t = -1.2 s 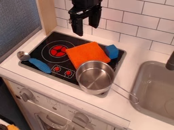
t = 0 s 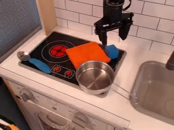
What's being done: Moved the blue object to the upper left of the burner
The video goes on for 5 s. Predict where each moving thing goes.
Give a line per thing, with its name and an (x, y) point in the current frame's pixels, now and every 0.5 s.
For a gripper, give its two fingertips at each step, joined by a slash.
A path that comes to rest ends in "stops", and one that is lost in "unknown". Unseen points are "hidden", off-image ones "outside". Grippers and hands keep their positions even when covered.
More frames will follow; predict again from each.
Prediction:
blue cube: (112, 52) (112, 52) (112, 52) (114, 51) (115, 51) (119, 41) (99, 30) (76, 22) (63, 25) (55, 34) (56, 36)
black robot gripper: (105, 45)/(123, 40) (104, 51)/(121, 46) (105, 55)/(121, 50) (108, 56)/(121, 52) (110, 55)/(121, 52) (113, 44)/(126, 40) (94, 33)/(106, 28) (72, 25)/(82, 20) (59, 27)/(69, 23) (52, 36)/(62, 31) (52, 39)/(63, 33)

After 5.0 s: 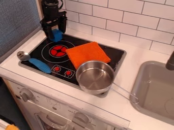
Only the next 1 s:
black robot gripper: (52, 39)/(63, 33) (53, 34)/(66, 28) (55, 20)/(70, 15)

